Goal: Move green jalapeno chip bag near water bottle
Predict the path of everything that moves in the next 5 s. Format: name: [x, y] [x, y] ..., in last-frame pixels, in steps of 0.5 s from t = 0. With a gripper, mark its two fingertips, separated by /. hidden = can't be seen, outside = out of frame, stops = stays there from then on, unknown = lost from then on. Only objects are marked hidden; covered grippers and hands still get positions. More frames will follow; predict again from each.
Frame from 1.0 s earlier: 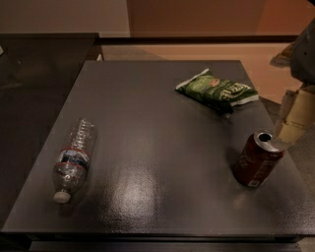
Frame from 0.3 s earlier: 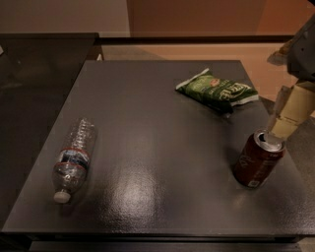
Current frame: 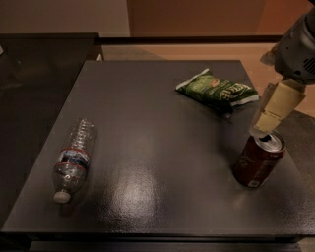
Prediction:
green jalapeno chip bag: [217, 92] [217, 92] [217, 92] [217, 92] [217, 92] [217, 92] [216, 91] [211, 88] [207, 85] [189, 82] [167, 86]
robot gripper with tan fingers: [256, 132]/[262, 60] [239, 121]/[257, 60] [230, 112]/[255, 62] [221, 107]/[246, 66] [218, 105]/[241, 69] [215, 104]/[235, 74] [215, 102]/[227, 82] [214, 98]/[223, 83] [213, 94]/[219, 84] [200, 93]/[205, 83] [182, 97]/[187, 86]

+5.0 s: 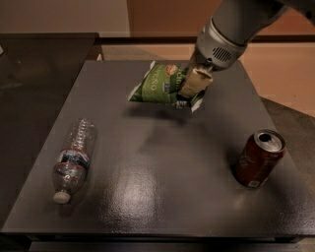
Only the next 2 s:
green jalapeno chip bag: [167, 86] [151, 102] [142, 114] [136, 124] [133, 129]
robot gripper with tan fingers: [182, 97]/[187, 86] [167, 111]/[172, 98] [159, 122]/[164, 109] [154, 130]/[158, 116] [151, 136]/[155, 121]

